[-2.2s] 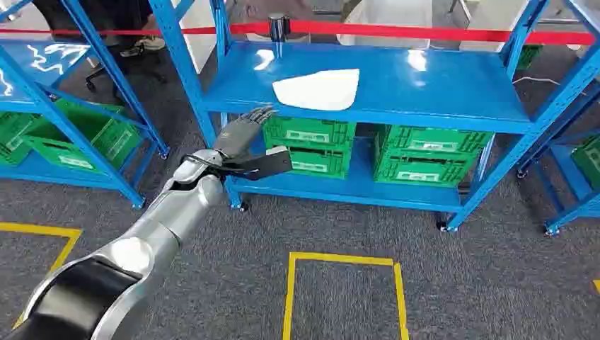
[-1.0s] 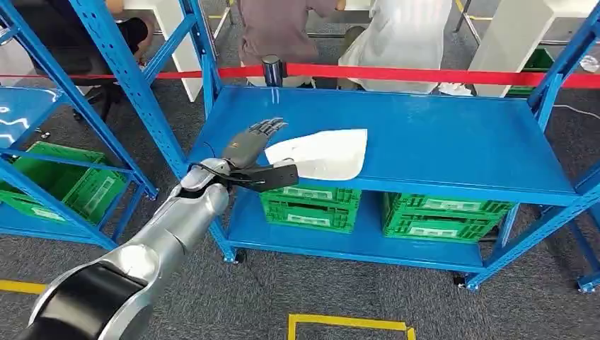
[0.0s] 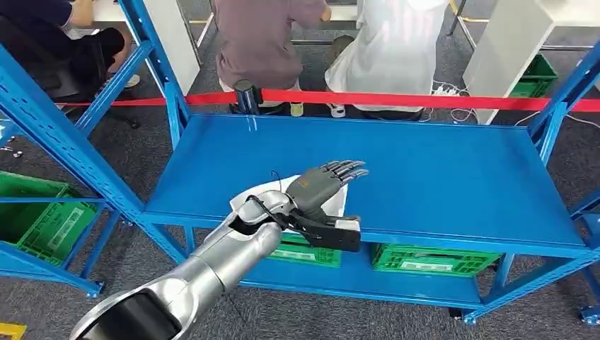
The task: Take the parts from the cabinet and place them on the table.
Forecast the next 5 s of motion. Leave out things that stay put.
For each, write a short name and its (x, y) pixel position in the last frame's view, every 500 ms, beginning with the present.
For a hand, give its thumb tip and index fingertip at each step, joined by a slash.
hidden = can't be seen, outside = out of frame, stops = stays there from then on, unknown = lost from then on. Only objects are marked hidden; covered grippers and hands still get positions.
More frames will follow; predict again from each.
white plastic cover: (294, 204) (302, 231) (299, 252) (304, 261) (308, 262) (307, 262) (306, 262) (305, 261) (304, 259) (302, 258) (297, 260)
left robot hand: (344, 219)/(368, 173) (337, 204)/(353, 160) (318, 201)/(331, 164) (306, 203)/(321, 168) (304, 207)/(322, 173) (305, 222)/(327, 187) (307, 237)/(331, 199) (309, 244)/(334, 206) (310, 251)/(336, 214) (312, 247)/(330, 219) (315, 238)/(323, 224)

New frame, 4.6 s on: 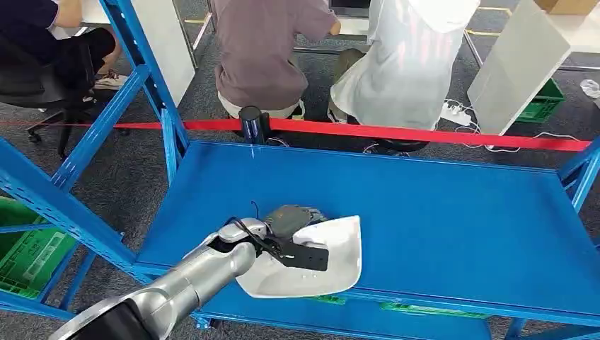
white plastic cover: (301, 257) (296, 260) (298, 263) (307, 257) (321, 234) (305, 221) (292, 221) (287, 221) (283, 222) (277, 225) (269, 230)
left robot hand: (312, 245)/(327, 221) (316, 236)/(322, 225) (318, 238)/(324, 228) (325, 230)/(332, 220) (332, 201)/(341, 190) (307, 180)/(320, 168) (290, 177)/(306, 165) (285, 177)/(302, 165) (282, 179)/(298, 167) (276, 184)/(292, 172) (269, 190)/(284, 178)

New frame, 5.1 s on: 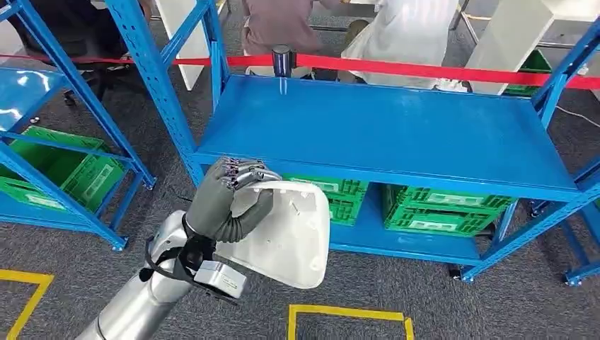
white plastic cover: (268, 231) (270, 234) (272, 234) (266, 233) (261, 234) (254, 230) (252, 227) (253, 225) (252, 223) (248, 223) (246, 222)
left robot hand: (267, 191)/(282, 179) (269, 193)/(284, 181) (271, 192)/(286, 181) (265, 191)/(280, 180) (260, 194)/(275, 182) (251, 190)/(265, 178) (248, 187)/(262, 176) (249, 186)/(262, 174) (248, 184)/(262, 173) (244, 185)/(258, 173) (242, 185)/(255, 173)

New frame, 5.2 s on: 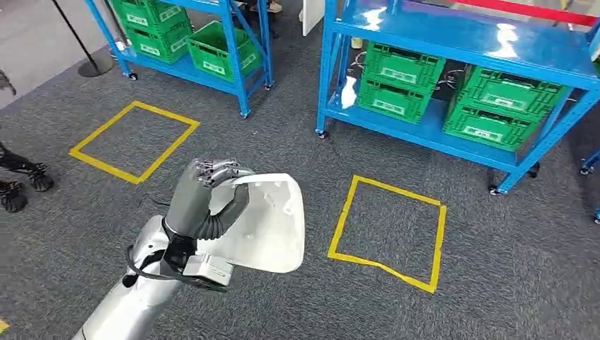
white plastic cover: (246, 222) (242, 225) (247, 227) (245, 228) (244, 227) (243, 228) (246, 230) (250, 232) (254, 233) (258, 235) (270, 240)
left robot hand: (242, 185)/(255, 173) (238, 188)/(251, 177) (242, 189)/(255, 178) (240, 190)/(253, 178) (238, 189)/(251, 177) (237, 189)/(250, 177) (241, 192)/(255, 180) (248, 194)/(261, 183) (251, 195)/(265, 183) (255, 197)/(269, 185) (269, 202)/(283, 191)

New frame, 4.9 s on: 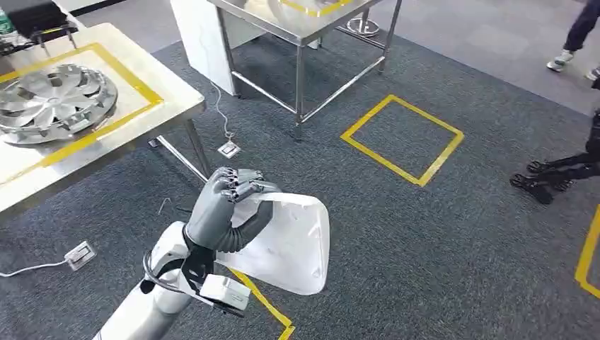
white plastic cover: (268, 239) (279, 242) (286, 245) (290, 246) (296, 244) (298, 228) (297, 203) (298, 200) (296, 200) (296, 200) (287, 194)
left robot hand: (267, 202)/(281, 191) (278, 204)/(292, 193) (286, 206)/(301, 194) (289, 206)/(305, 194) (294, 204)/(310, 193) (295, 190)/(311, 178) (294, 169)/(308, 157) (295, 166)/(308, 154) (293, 166)/(307, 155) (294, 166)/(308, 155) (285, 163)/(298, 153)

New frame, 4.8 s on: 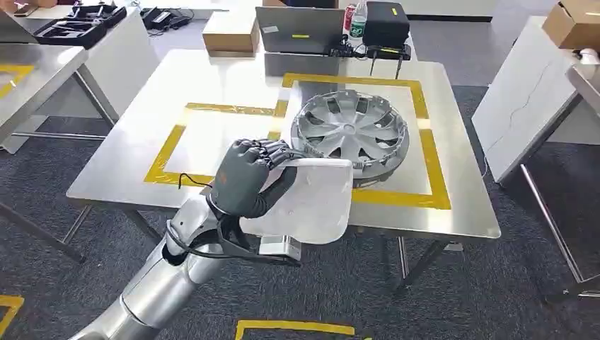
white plastic cover: (294, 199) (277, 186) (222, 169) (172, 153) (161, 150) (162, 151) (159, 149) (163, 137) (172, 122) (180, 106) (187, 90)
left robot hand: (291, 167)/(306, 157) (276, 157)/(287, 147) (223, 146)/(231, 134) (175, 136)/(179, 113) (214, 129)/(202, 78) (268, 124)/(259, 48) (282, 129)/(272, 45) (275, 127)/(261, 41) (264, 123)/(251, 40) (261, 125)/(250, 43) (261, 128)/(250, 47)

